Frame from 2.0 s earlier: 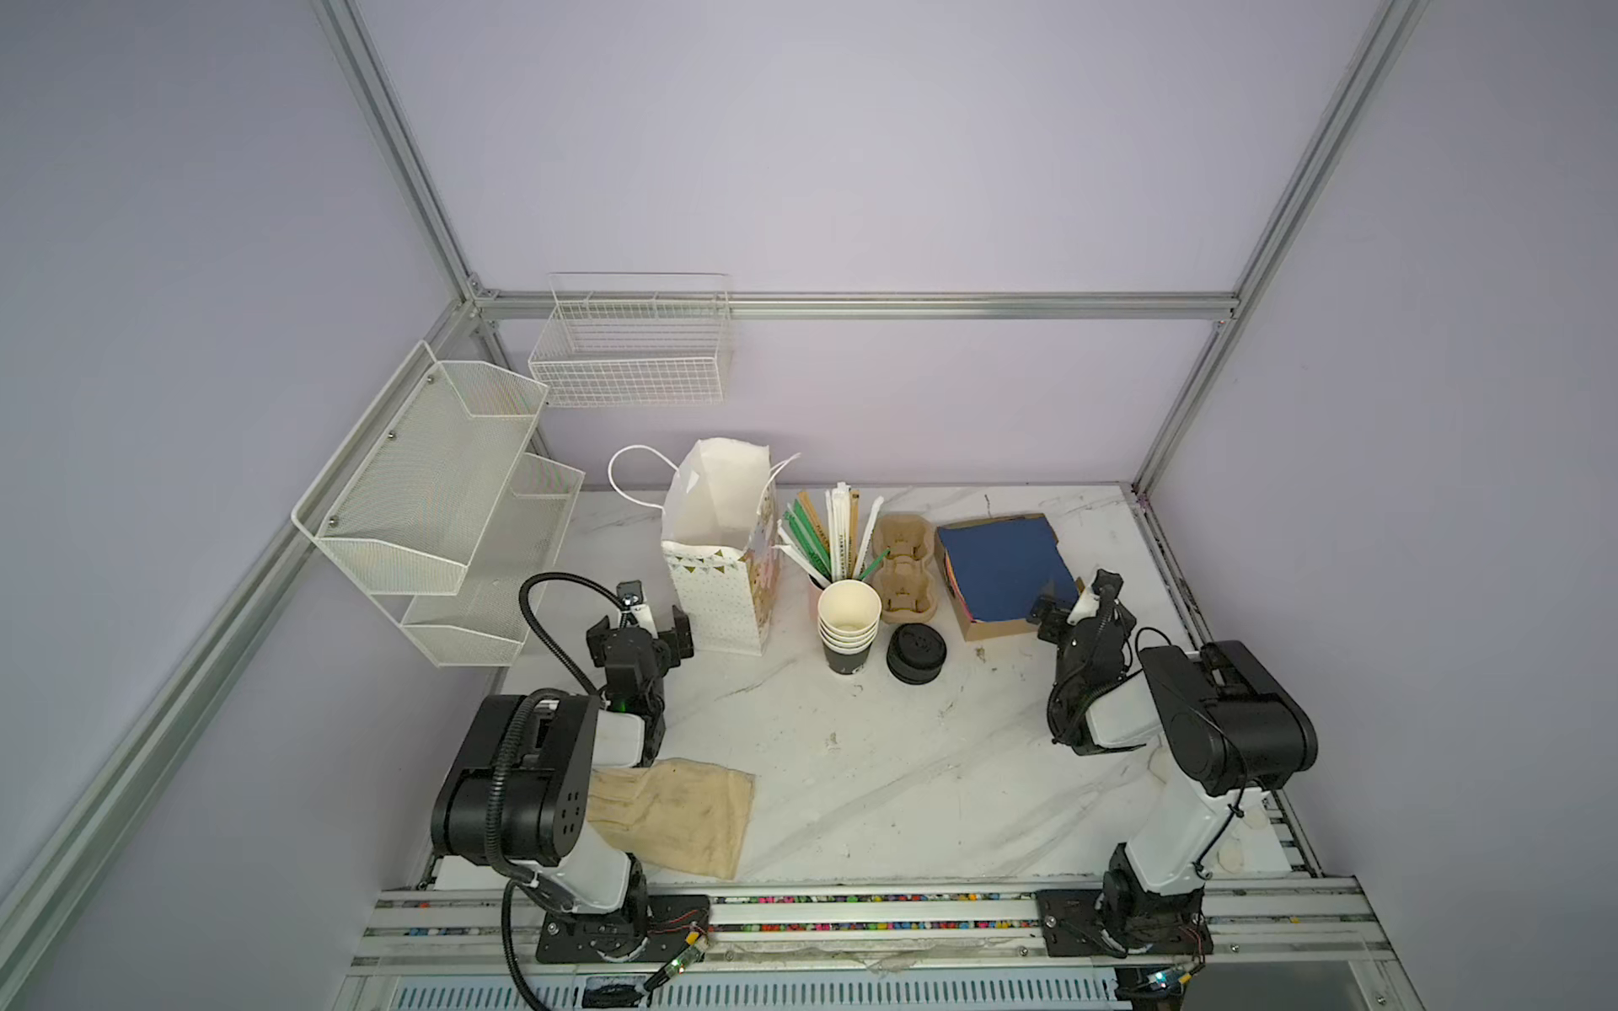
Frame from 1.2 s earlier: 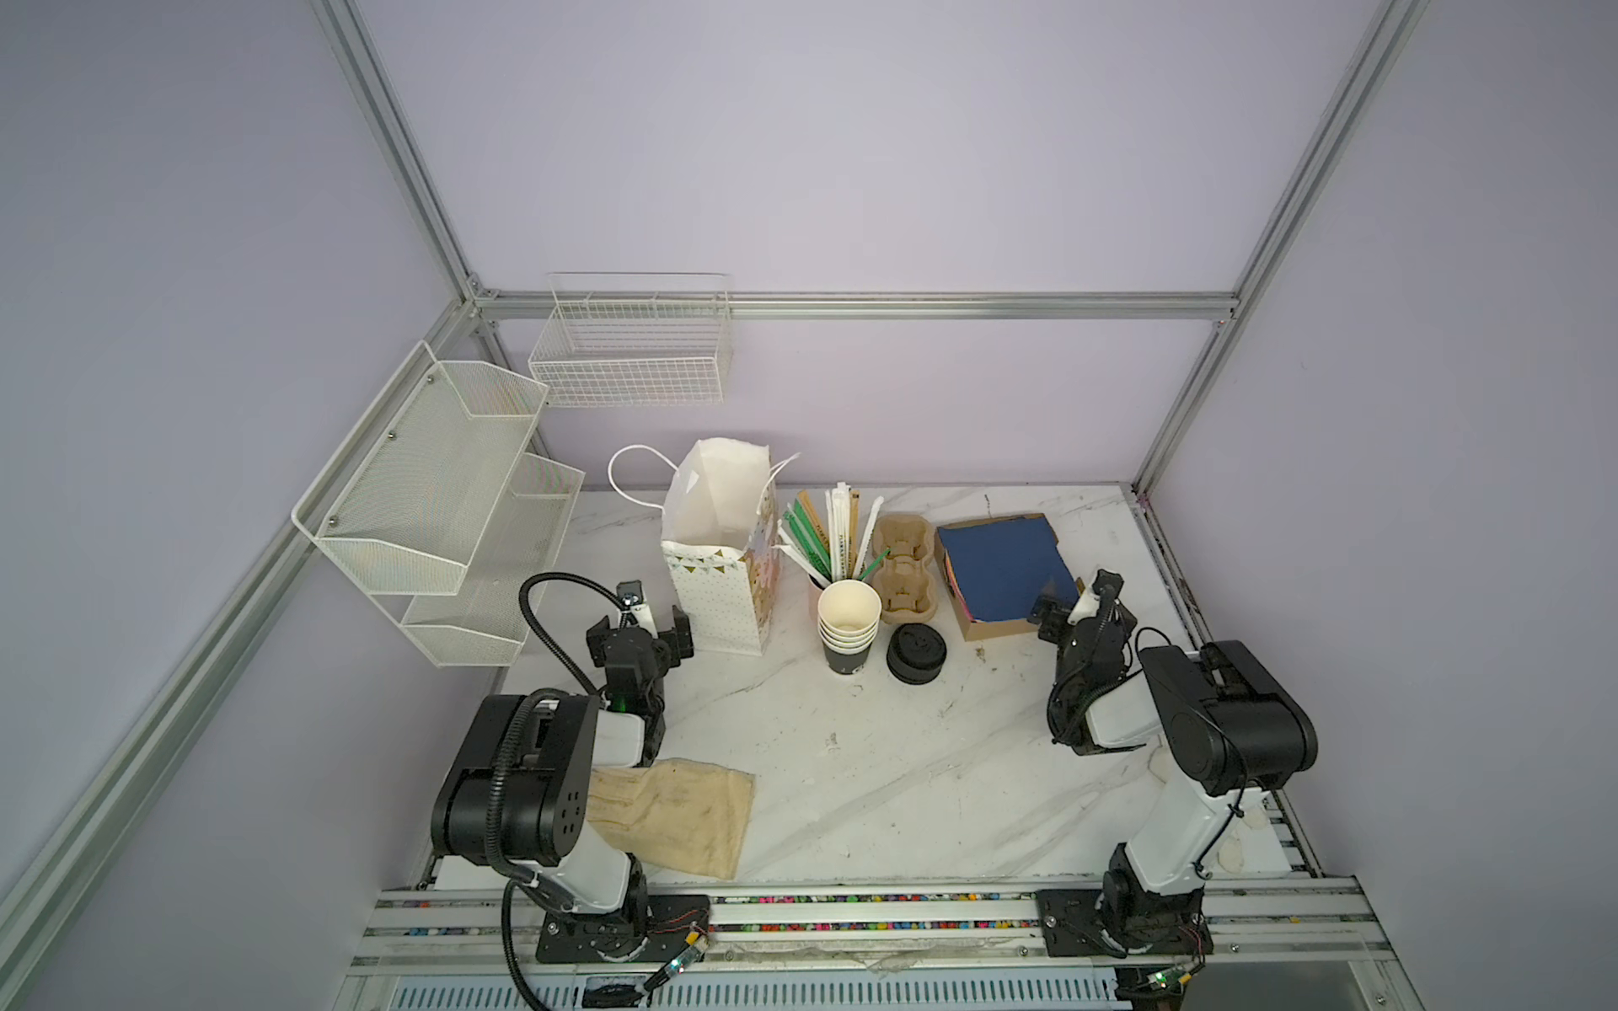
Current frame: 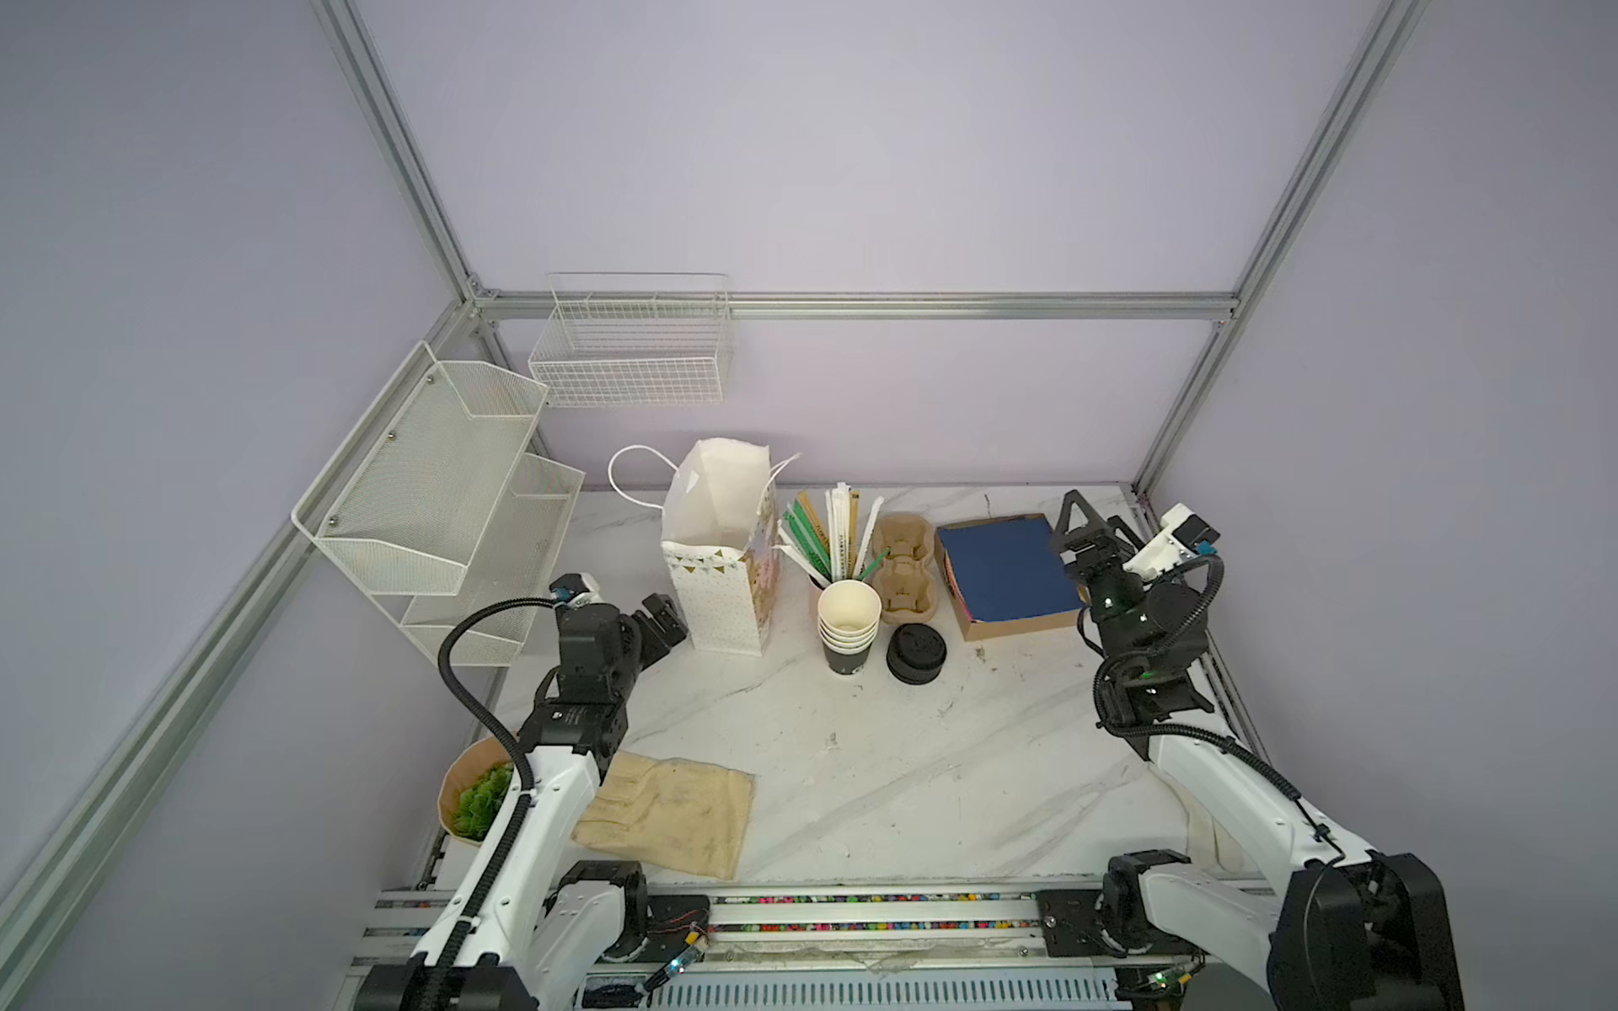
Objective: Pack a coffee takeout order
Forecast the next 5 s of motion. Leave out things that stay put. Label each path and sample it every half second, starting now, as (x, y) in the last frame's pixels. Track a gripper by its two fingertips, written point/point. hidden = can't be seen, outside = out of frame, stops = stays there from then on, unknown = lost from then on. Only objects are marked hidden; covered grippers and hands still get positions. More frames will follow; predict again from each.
green paper cup: (849, 617) (849, 617) (849, 617) (848, 617) (846, 617) (845, 617) (842, 617) (840, 605) (839, 585) (869, 577) (916, 646)
robot's left gripper: (615, 636)/(669, 600) (674, 648)/(731, 625) (684, 638)/(752, 627) (694, 612)/(763, 616) (707, 600)/(775, 608) (715, 595)/(781, 604) (729, 612)/(794, 618) (760, 623)/(817, 619) (740, 606)/(800, 600) (722, 607)/(784, 598) (736, 583)/(798, 581)
robot's right gripper: (1069, 494)/(1108, 517) (991, 505)/(1036, 524) (900, 554)/(939, 556) (864, 595)/(883, 593) (864, 600)/(877, 598) (864, 599)/(871, 598) (866, 600)/(869, 600) (862, 587)/(864, 587) (860, 563)/(862, 563) (901, 544)/(904, 544) (951, 629)/(955, 629)

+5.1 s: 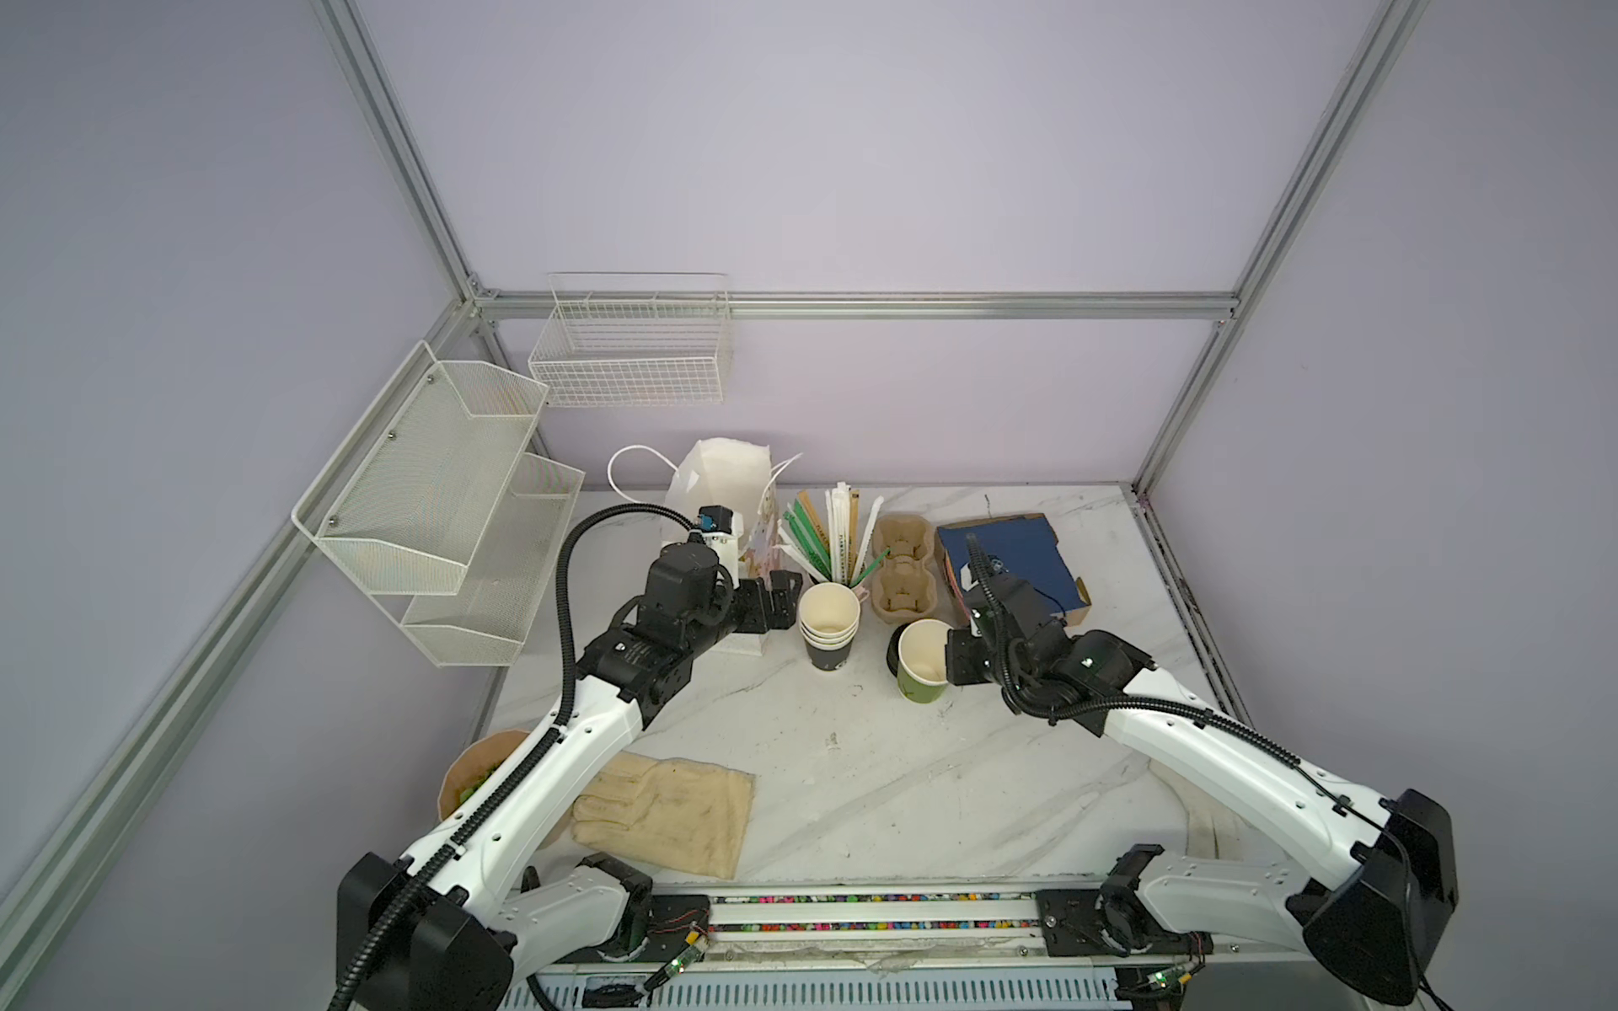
green paper cup: (925, 660) (923, 695) stops
robot's left gripper: (737, 578)/(800, 578) (744, 560)/(806, 564) (742, 558)/(804, 563) (740, 555)/(801, 564) (712, 546)/(778, 555) (713, 550)/(779, 557) (712, 553)/(778, 559) (702, 551)/(769, 555) (697, 549)/(763, 552) stops
robot's right gripper: (953, 642)/(956, 642) (949, 677)/(951, 677) (946, 677)/(949, 676) (932, 647)/(955, 647) (929, 625)/(958, 624) (939, 633)/(968, 633) (908, 628)/(951, 627) (904, 629)/(947, 627) (900, 633)/(947, 630) stops

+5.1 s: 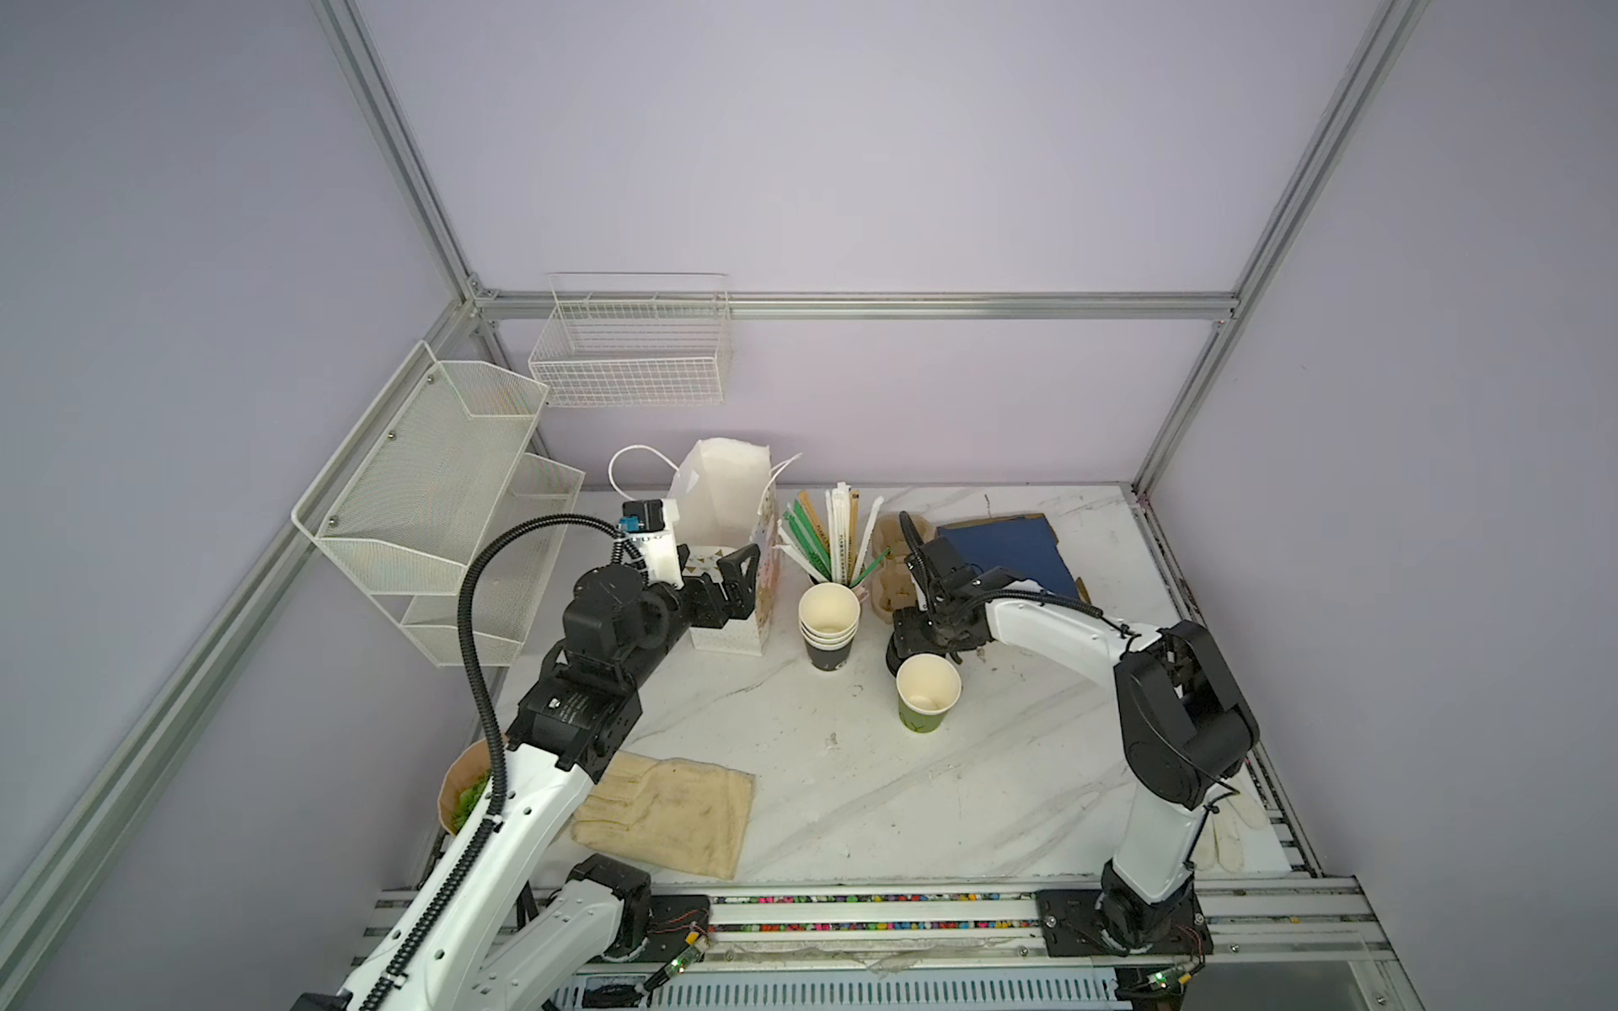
black cup lid: (918, 647) (918, 644) (918, 642) (919, 636) (932, 607) (941, 623) (934, 663) (928, 676) stops
robot's right gripper: (898, 641)/(940, 637) (899, 640)/(939, 636) (901, 631)/(941, 628) (902, 629)/(942, 626) (911, 591)/(954, 588) (914, 615)/(959, 608) (913, 663)/(956, 652) (906, 672)/(950, 660) stops

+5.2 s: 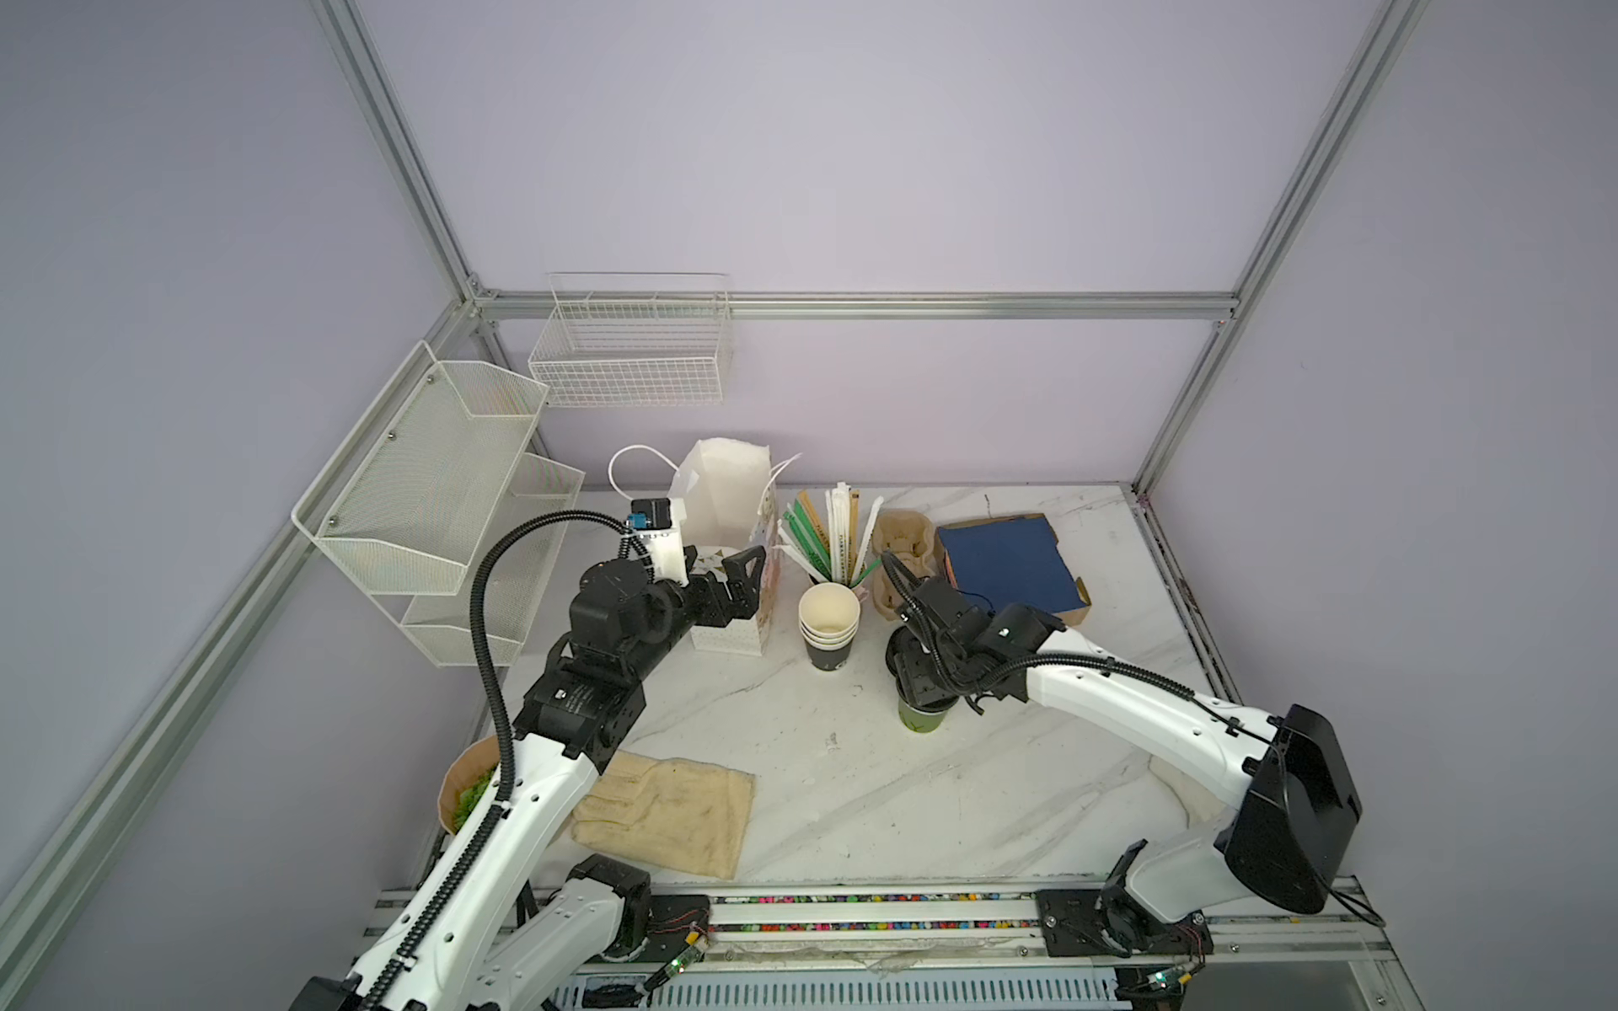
robot's left gripper: (698, 549)/(762, 550) (698, 549)/(762, 551) (699, 550)/(763, 551) (714, 558)/(775, 559) (769, 676)/(801, 652) (825, 736)/(851, 701) (864, 762)/(891, 724) (882, 744)/(905, 707) (879, 738)/(902, 703) stops

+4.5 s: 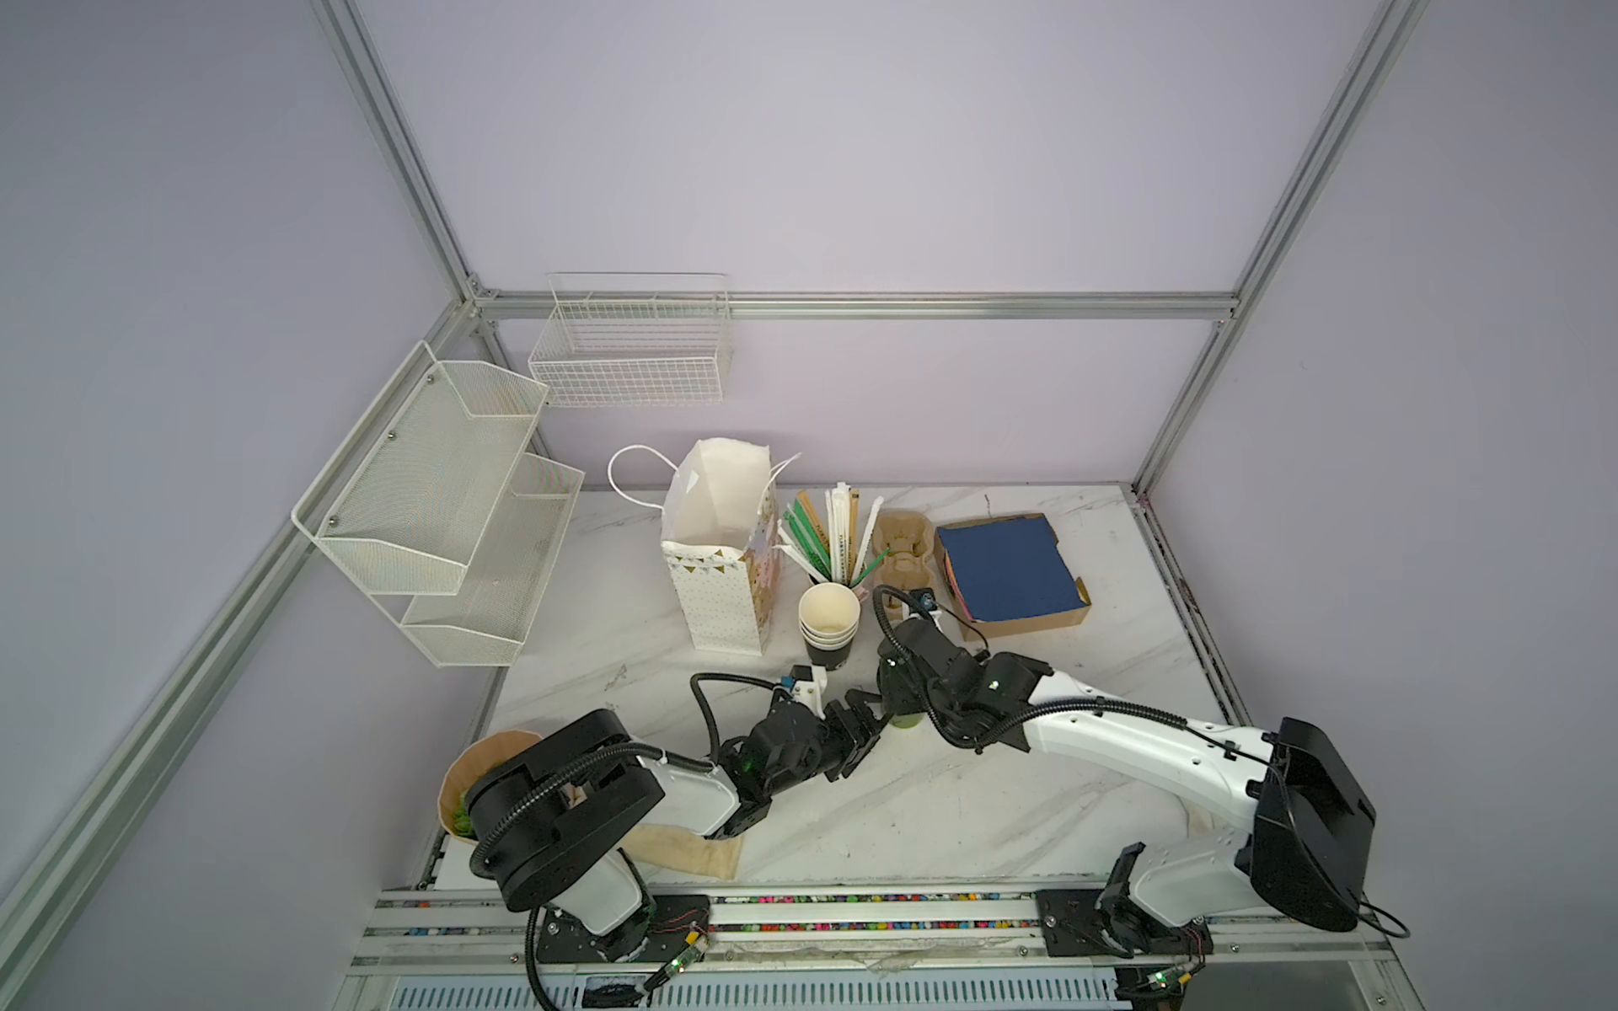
robot's left gripper: (879, 733)/(899, 704) (882, 728)/(899, 704) (882, 725)/(896, 704) (874, 733)/(886, 716) (852, 720)/(870, 696) (852, 730)/(875, 706) (865, 716)/(885, 693) (873, 713)/(887, 695) (873, 719)/(886, 699) (846, 728)/(878, 699) (816, 697)/(860, 676)

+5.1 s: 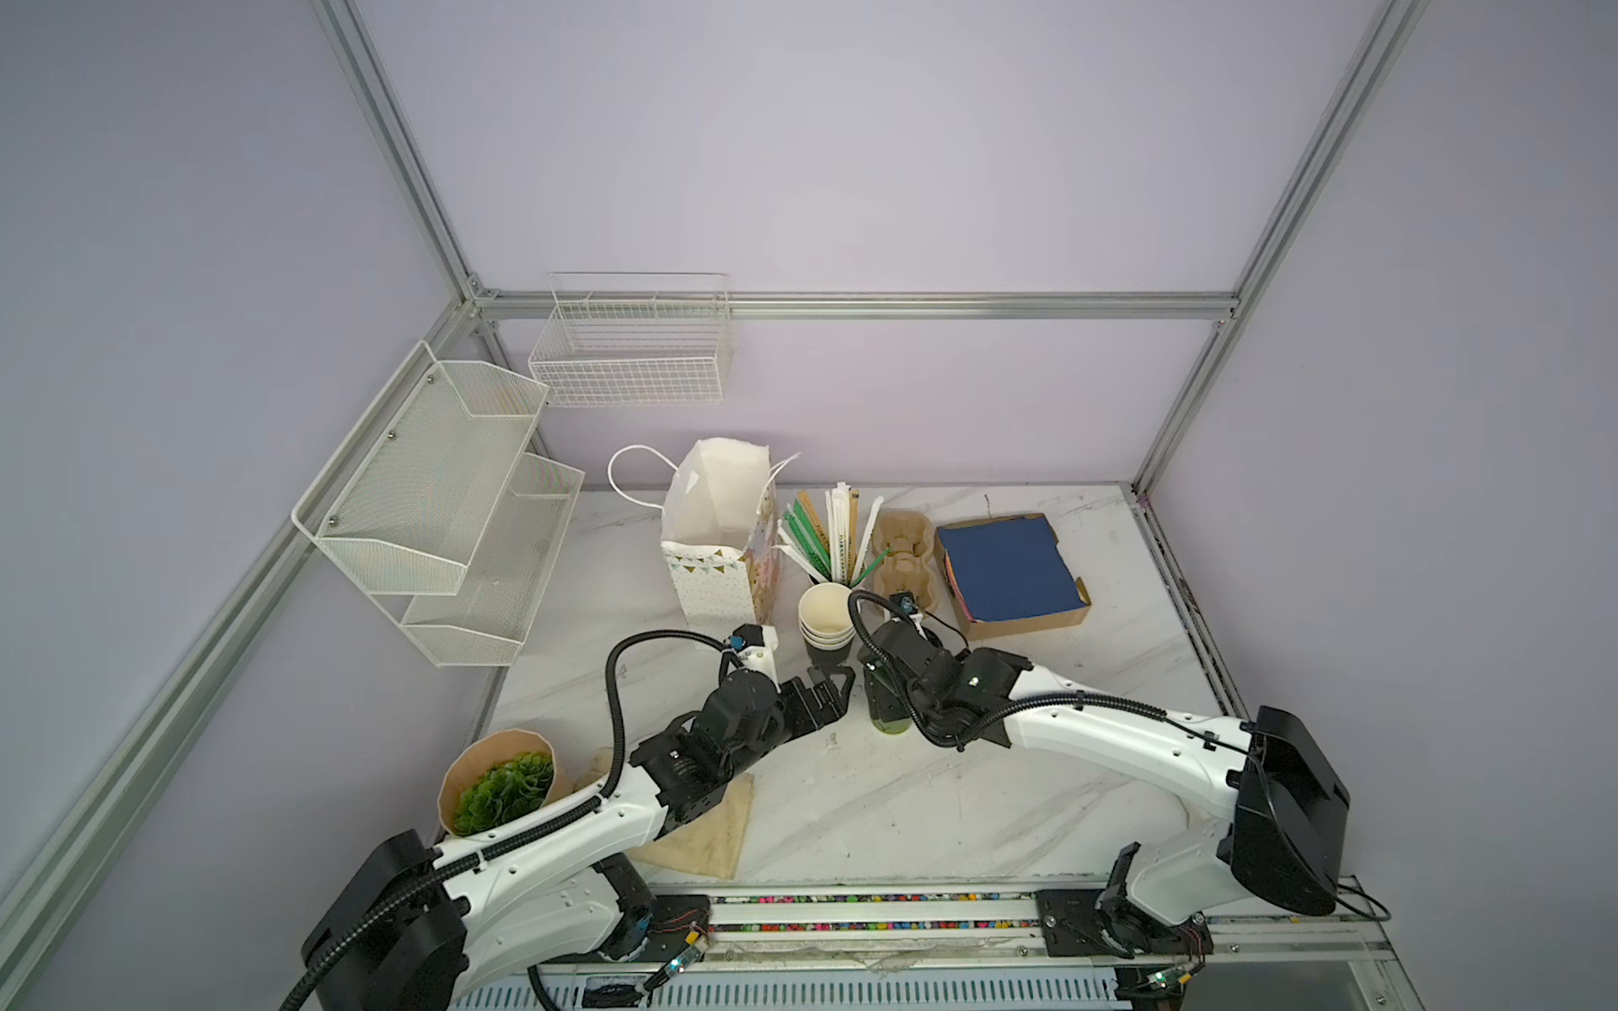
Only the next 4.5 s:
green paper cup: (892, 693) (890, 698) (890, 700) (906, 704) (983, 667) (1034, 656) (1069, 655) stops
black cup lid: (895, 685) (892, 688) (892, 690) (909, 694) (988, 657) (1040, 646) (1077, 645) stops
robot's left gripper: (805, 694)/(852, 673) (781, 670)/(834, 652) (773, 674)/(827, 657) (767, 670)/(821, 652) (769, 664)/(824, 647) (780, 648)/(836, 633) stops
robot's right gripper: (871, 685)/(917, 676) (867, 693)/(916, 681) (870, 691)/(919, 679) (884, 695)/(930, 684) (965, 647)/(1015, 648) (1036, 630)/(1086, 639) (1057, 629)/(1105, 645) stops

